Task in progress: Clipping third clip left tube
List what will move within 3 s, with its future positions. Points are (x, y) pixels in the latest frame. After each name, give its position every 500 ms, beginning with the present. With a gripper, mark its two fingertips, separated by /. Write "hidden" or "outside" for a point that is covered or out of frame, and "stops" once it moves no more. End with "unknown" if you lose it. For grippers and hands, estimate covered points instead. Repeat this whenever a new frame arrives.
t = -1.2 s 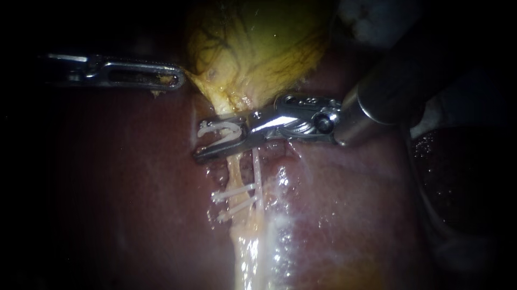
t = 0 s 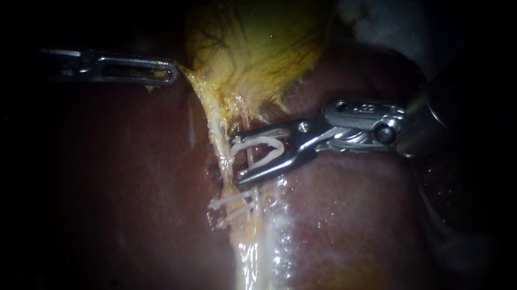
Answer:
white surgical clip: (257, 151) (252, 162) (247, 172) (238, 179) (220, 167) (212, 156) (207, 159)
right gripper: (231, 139)/(238, 184) (224, 151)/(233, 193) (218, 162)/(228, 202) (209, 171)/(220, 207) (195, 162)/(203, 190) (186, 152)/(191, 172) (181, 159)/(183, 168)

